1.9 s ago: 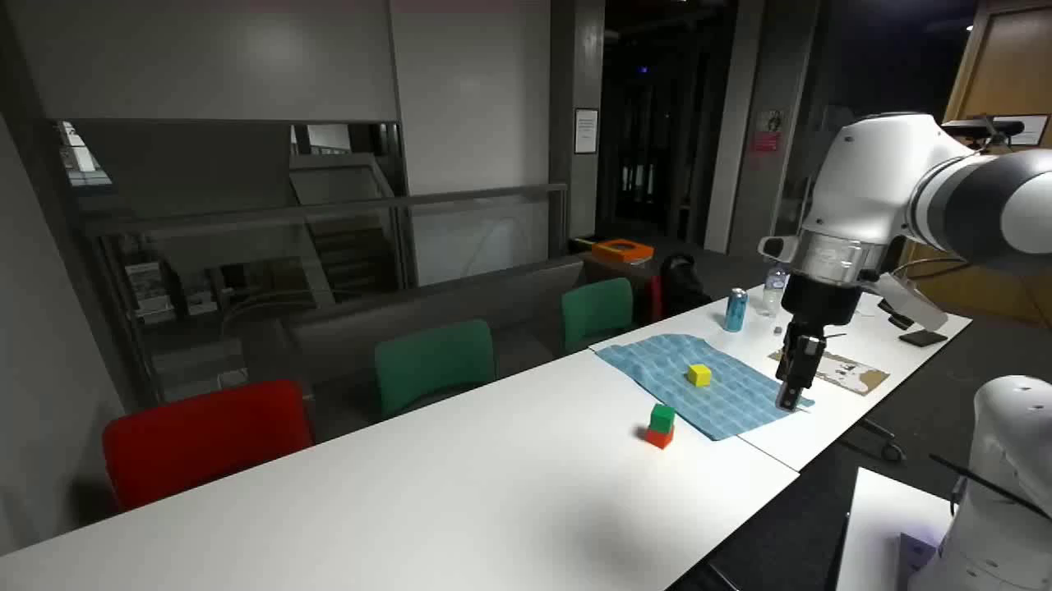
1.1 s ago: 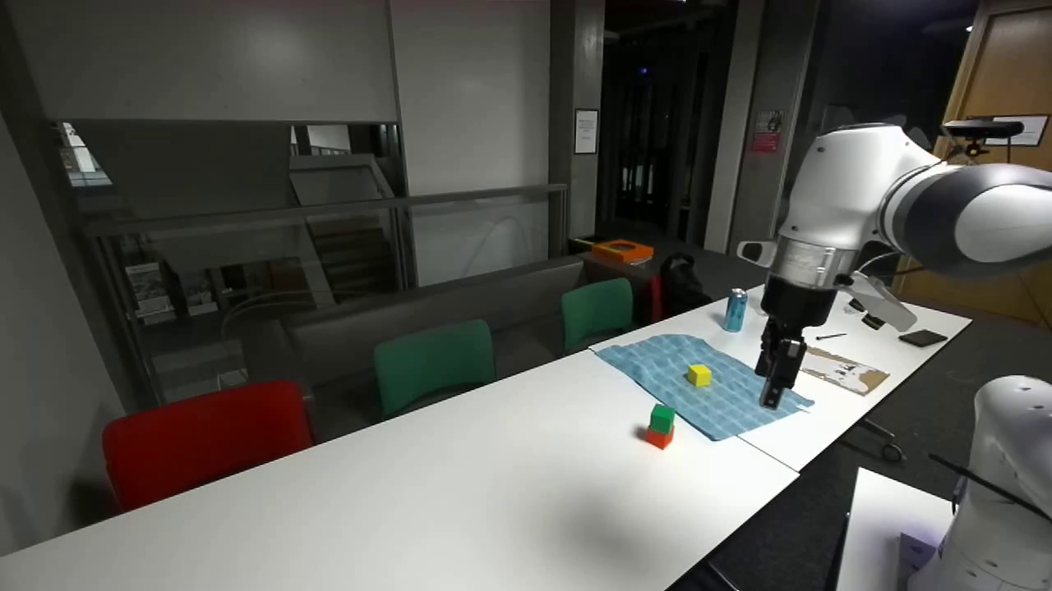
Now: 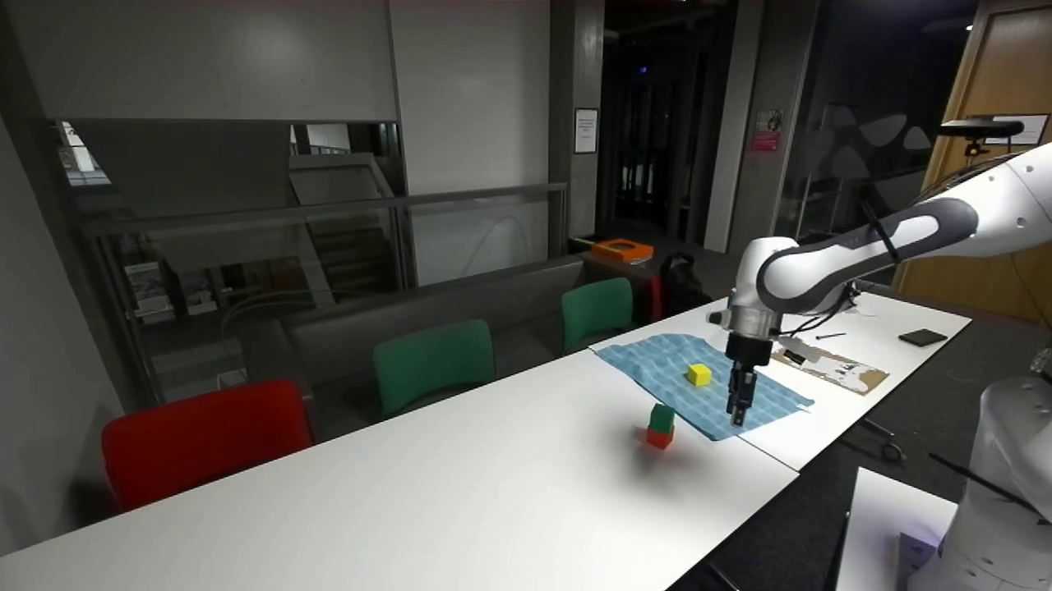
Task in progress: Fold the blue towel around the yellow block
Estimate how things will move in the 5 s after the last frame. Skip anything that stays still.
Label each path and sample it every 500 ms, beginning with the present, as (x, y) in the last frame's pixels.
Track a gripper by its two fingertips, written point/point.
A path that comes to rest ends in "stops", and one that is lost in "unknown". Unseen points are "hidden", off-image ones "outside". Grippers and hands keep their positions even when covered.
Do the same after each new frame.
gripper: (731, 414)/(735, 426) (753, 421)/(751, 436) (747, 417)/(743, 432) (723, 395)/(706, 413) (750, 396)/(726, 415) (746, 402)/(723, 422) (735, 406)/(723, 431) (728, 411)/(722, 437) (729, 411)/(720, 437) (730, 406)/(717, 433) (730, 402)/(721, 432)

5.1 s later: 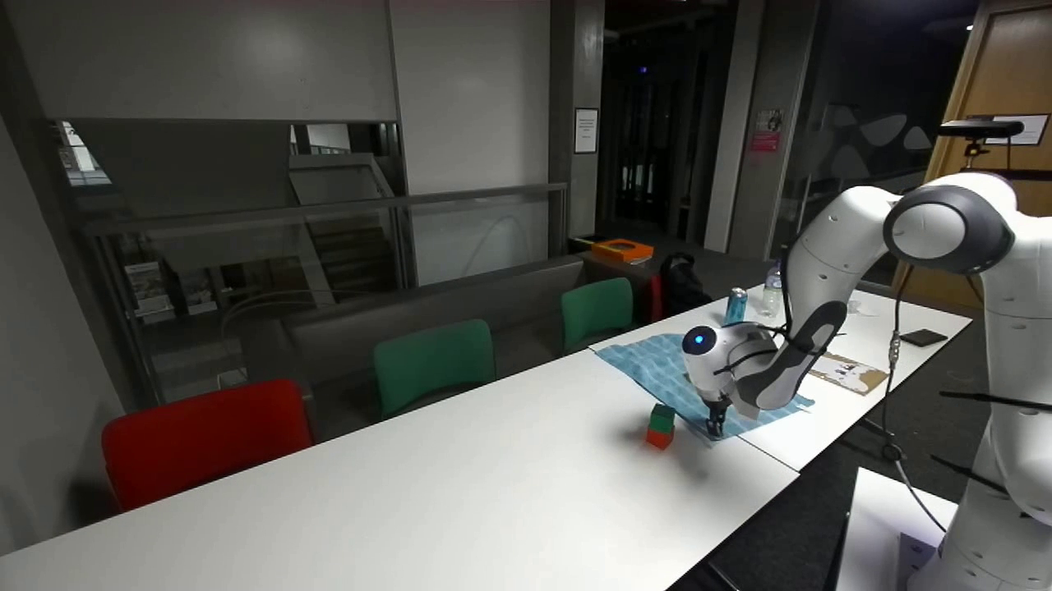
gripper: (727, 403)/(718, 433) (715, 410)/(708, 439) (713, 415)/(706, 444) (710, 413)/(703, 442) (716, 410)/(709, 438) (717, 419)/(715, 432) (718, 423)/(718, 424) (721, 412)/(721, 413) (725, 391)/(725, 392) (722, 372)/(721, 373) (721, 371)/(720, 372)

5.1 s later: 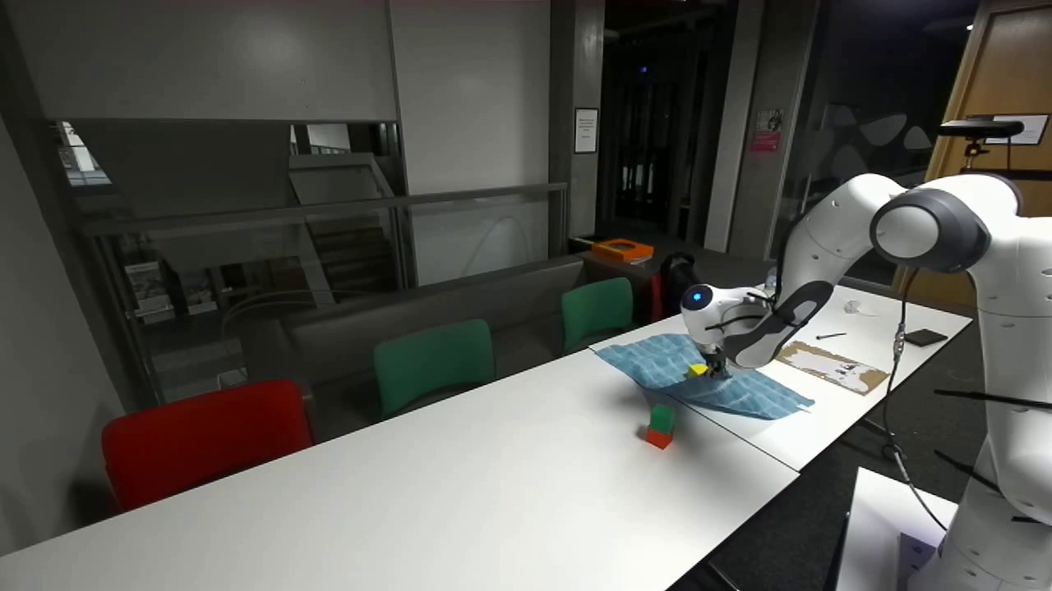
gripper: (721, 371)/(720, 372) (719, 373)/(718, 374) (716, 358)/(715, 359) (711, 352)/(710, 353) (706, 351)/(705, 352) (706, 346)/(705, 347) (707, 341)/(706, 341) (700, 338)/(699, 338) (700, 333)/(697, 334) (706, 330)/(690, 338) (707, 324)/(683, 335)

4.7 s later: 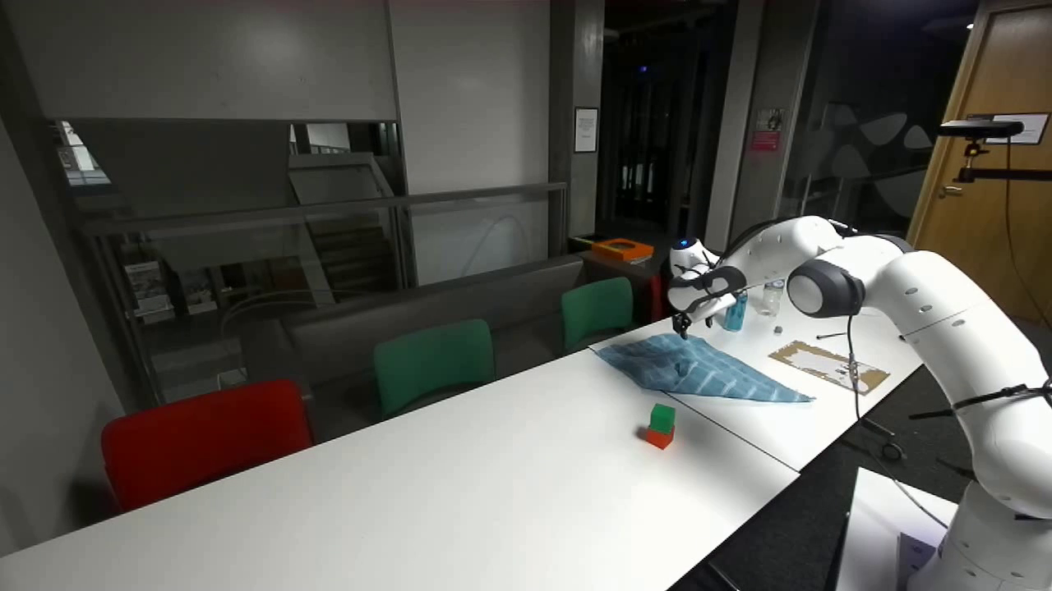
gripper: (708, 327)/(686, 338) (710, 324)/(685, 334) (733, 333)/(705, 340) (761, 360)/(731, 367) (766, 373)/(735, 381) (767, 373)/(736, 381) (784, 370)/(753, 378) (795, 367)/(765, 367) (801, 371)/(772, 366) (802, 381)/(775, 377) (801, 386)/(775, 381)

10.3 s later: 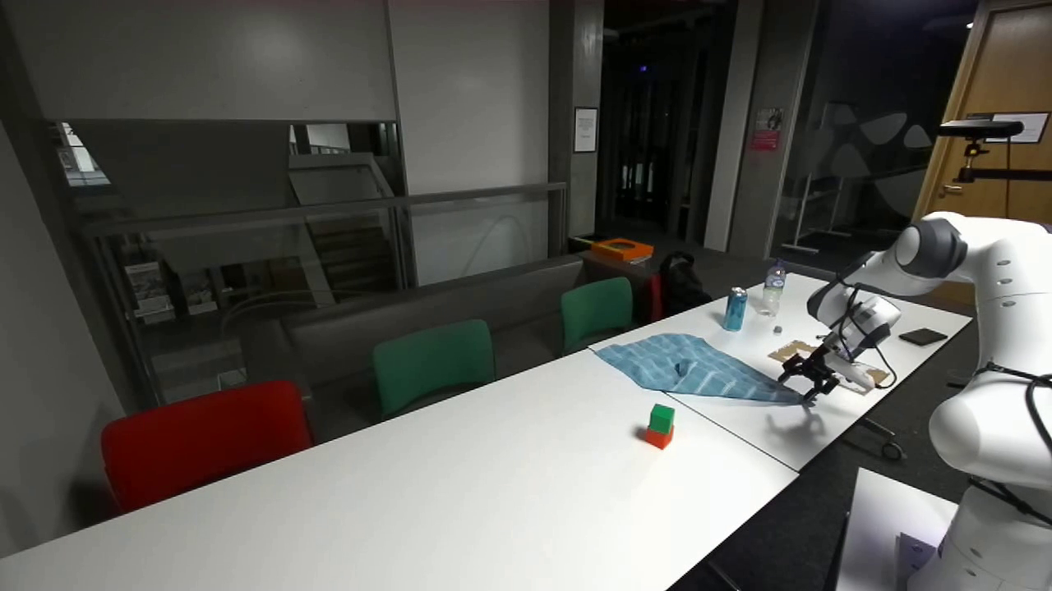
gripper: (806, 399)/(781, 385) (815, 402)/(790, 387) (817, 401)/(792, 386) (824, 401)/(798, 385) (825, 401)/(798, 385) (825, 401)/(798, 385) (819, 401)/(800, 390) (809, 398)/(806, 396) (809, 393)/(806, 391) (805, 370)/(802, 369) (785, 360)/(783, 358)

